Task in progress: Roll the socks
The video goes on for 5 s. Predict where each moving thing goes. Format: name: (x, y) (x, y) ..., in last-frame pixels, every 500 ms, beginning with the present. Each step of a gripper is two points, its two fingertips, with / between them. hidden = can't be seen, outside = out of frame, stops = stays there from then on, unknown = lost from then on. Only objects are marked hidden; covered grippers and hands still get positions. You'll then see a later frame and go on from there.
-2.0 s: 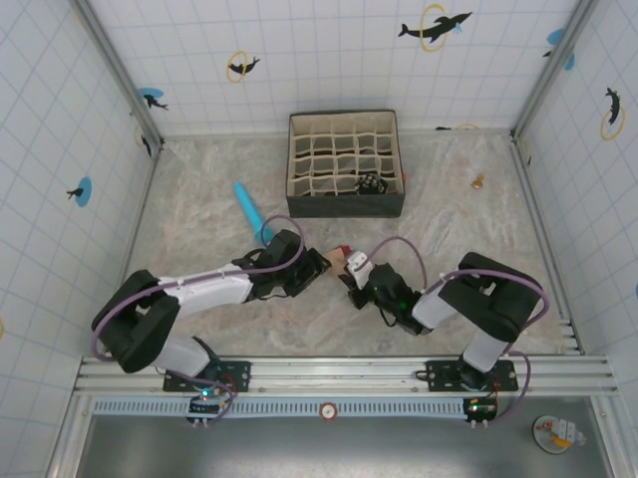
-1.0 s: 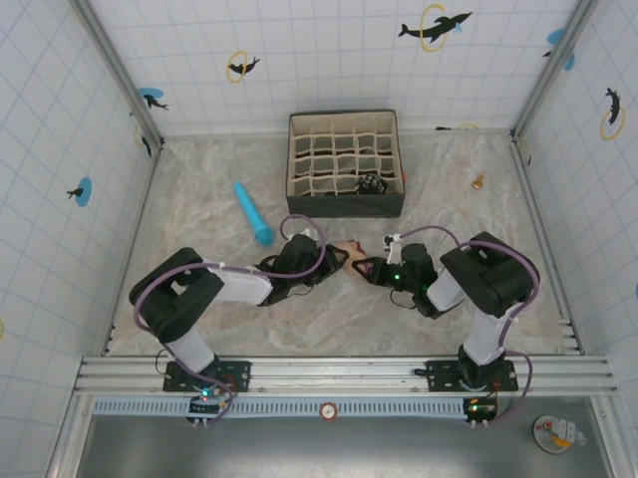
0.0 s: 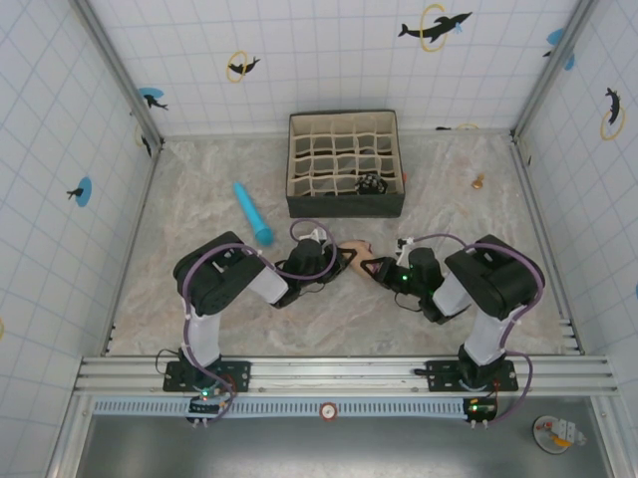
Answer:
beige and red socks: (356, 256) (362, 259) (364, 263) (363, 264) (364, 263) (365, 251) (371, 221) (363, 190) (358, 170) (347, 161) (341, 160)
robot's left gripper: (354, 255)/(354, 254) (360, 255)/(362, 254) (360, 258)/(362, 257) (360, 257)/(362, 257) (354, 256)/(362, 255) (344, 246)/(359, 244) (307, 223)/(322, 218) (316, 197)/(329, 192) (320, 188)/(333, 182) (309, 190)/(321, 183) (313, 196)/(324, 189)
robot's right gripper: (362, 265)/(365, 267) (362, 265)/(378, 271) (363, 256)/(386, 257) (355, 259)/(371, 259) (362, 261)/(364, 262) (366, 254)/(369, 254) (376, 226)/(381, 224) (364, 193)/(369, 191) (361, 177)/(366, 176) (348, 161)/(353, 160) (341, 166)/(345, 164)

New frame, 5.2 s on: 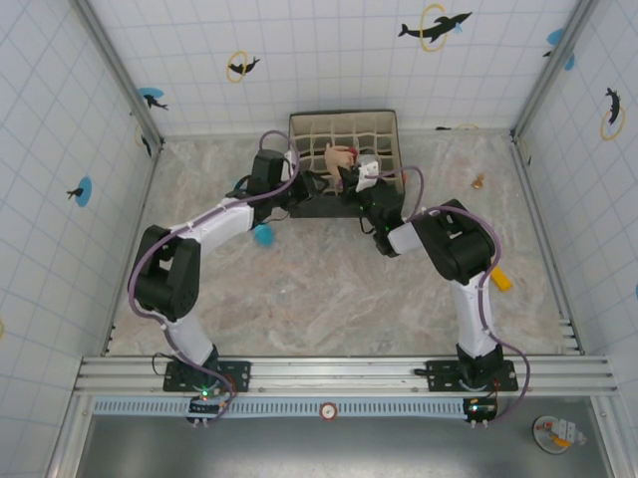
beige and red socks: (340, 160) (344, 167) (345, 173) (345, 175) (344, 176) (345, 177) (344, 176) (345, 177) (349, 183) (350, 185) (351, 188)
robot's left gripper: (316, 191)/(328, 184) (327, 170)/(340, 157) (334, 169)/(346, 153) (336, 171)/(350, 158) (339, 173)/(357, 164) (339, 174)/(357, 170) (343, 172)/(350, 171) (345, 172)/(352, 171) (355, 176)/(361, 176) (352, 179)/(358, 179) (349, 182)/(356, 182)
robot's right gripper: (341, 165)/(346, 164) (345, 172)/(349, 170) (344, 177)/(348, 175) (342, 180)/(346, 177) (340, 182)/(345, 179) (340, 181)/(344, 179) (340, 181)/(344, 178) (336, 185)/(348, 177) (341, 195)/(365, 181) (358, 194)/(386, 182) (372, 197)/(401, 187)

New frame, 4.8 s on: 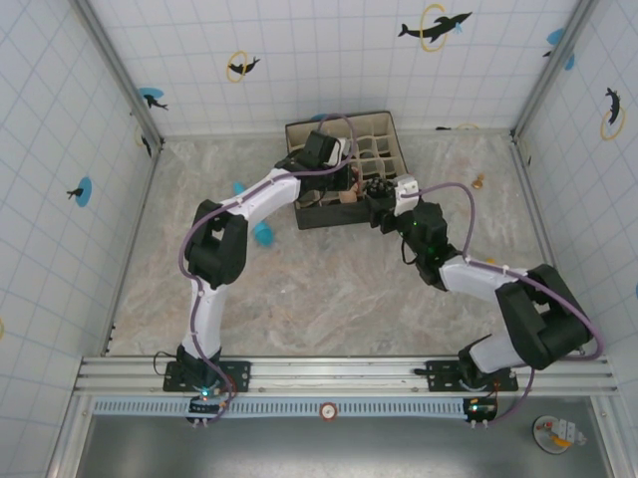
robot's left gripper: (350, 181)/(356, 181) (356, 183)/(363, 184) (354, 186)/(361, 187) (345, 191)/(362, 193) (342, 179)/(369, 182) (331, 173)/(360, 173) (353, 181)/(378, 177) (357, 188)/(380, 183) (353, 185)/(377, 179) (290, 186)/(319, 185) (205, 248)/(239, 248)
robot's right gripper: (367, 195)/(396, 185) (376, 201)/(405, 192) (376, 201)/(405, 193) (376, 205)/(405, 196) (376, 204)/(406, 195) (378, 204)/(408, 197) (379, 205)/(410, 197) (381, 208)/(411, 199) (387, 210)/(418, 202) (413, 234)/(448, 230) (438, 245)/(476, 248)

